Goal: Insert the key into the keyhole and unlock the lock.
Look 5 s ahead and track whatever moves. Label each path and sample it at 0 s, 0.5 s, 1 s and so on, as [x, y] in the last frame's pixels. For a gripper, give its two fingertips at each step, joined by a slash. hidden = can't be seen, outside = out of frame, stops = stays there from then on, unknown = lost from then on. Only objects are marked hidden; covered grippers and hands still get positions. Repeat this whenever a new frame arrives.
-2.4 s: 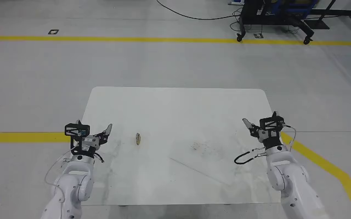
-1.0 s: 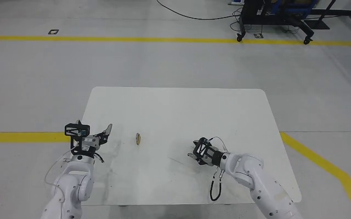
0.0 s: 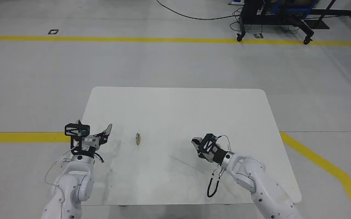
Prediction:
small silver key: [194, 143] [191, 135] [193, 132] [183, 132] [178, 135] [176, 133] [174, 132] [173, 131] [173, 132] [171, 131] [168, 126]
robot's left gripper: [79, 122]/[114, 126] [79, 122]/[114, 126] [75, 119]/[109, 121] [144, 121]/[128, 117] [164, 128]/[160, 130] [172, 136]/[174, 140] [172, 136]/[172, 136] [168, 130]/[168, 131] [168, 132]/[170, 140] [170, 133]/[171, 133] [156, 115]/[156, 115]
robot's right gripper: [191, 141]/[191, 141] [190, 131]/[190, 131] [196, 126]/[196, 126] [185, 127]/[185, 127] [180, 129]/[180, 129] [178, 127]/[178, 127] [176, 127]/[176, 127] [176, 128]/[176, 128] [174, 129]/[174, 129] [174, 129]/[174, 129] [175, 137]/[176, 127]

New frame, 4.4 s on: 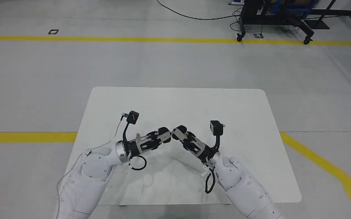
small silver key: [172, 132] [169, 127] [167, 125] [171, 134] [174, 135] [184, 131] [201, 125] [205, 124] stops
robot's left gripper: [171, 133]/[171, 134] [161, 119]/[161, 119] [164, 126]/[164, 126] [168, 132]/[168, 133] [170, 134]/[170, 134] [158, 126]/[164, 131] [126, 111]/[147, 125] [124, 131]/[147, 151] [132, 131]/[145, 139] [135, 135]/[140, 138] [138, 138]/[138, 138]
robot's right gripper: [174, 129]/[174, 129] [174, 135]/[175, 127] [177, 140]/[177, 130] [176, 139]/[175, 136] [174, 136]/[174, 135] [195, 127]/[195, 127] [205, 124]/[205, 124] stops

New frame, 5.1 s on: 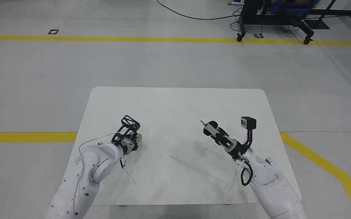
small silver key: [205, 124] [205, 124] [205, 124] [205, 124] [205, 124] [194, 126] [181, 128] [175, 132] [170, 136] [168, 136] [167, 134]
brass padlock: [139, 139] [138, 140] [137, 141] [139, 139] [144, 133] [150, 130] [156, 128] [160, 128] stops
robot's left gripper: [137, 138]/[138, 138] [132, 134]/[144, 142] [139, 137]/[139, 137] [136, 137]/[136, 138] [146, 126]/[146, 126] [155, 127]/[155, 127] [160, 124]/[160, 124] [163, 125]/[163, 125] stops
robot's right gripper: [205, 124]/[205, 124] [205, 124]/[205, 124] [205, 124]/[205, 124] [205, 124]/[205, 124] [205, 124]/[205, 124] [189, 121]/[189, 121] [179, 128]/[179, 128] [175, 131]/[175, 131] [170, 138]/[171, 138] [169, 135]/[169, 135] [169, 135]/[169, 135]

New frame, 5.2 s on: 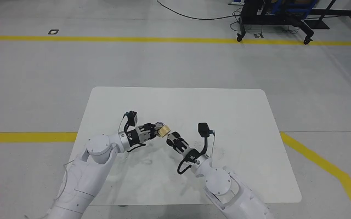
small silver key: [167, 134] [167, 132] [160, 129] [161, 130] [161, 132] [165, 129] [169, 125] [174, 139] [179, 152] [183, 156] [185, 157]
brass padlock: [163, 129] [163, 129] [156, 123] [157, 125] [157, 126] [159, 124] [161, 122] [170, 133] [179, 144] [183, 148] [186, 149]
robot's left gripper: [165, 125]/[165, 125] [163, 125]/[163, 124] [159, 119]/[159, 118] [161, 120]/[161, 120] [160, 120]/[160, 120] [161, 120]/[160, 120] [161, 121]/[161, 121] [159, 118]/[159, 118] [180, 133]/[180, 133] [186, 146]/[188, 146] [161, 125]/[177, 123]
robot's right gripper: [169, 135]/[169, 135] [167, 130]/[172, 135] [170, 128]/[168, 135] [164, 129]/[160, 139] [161, 133]/[161, 134] [160, 135]/[159, 135] [171, 126]/[171, 126] [177, 120]/[167, 133] [251, 111]/[229, 127] stops

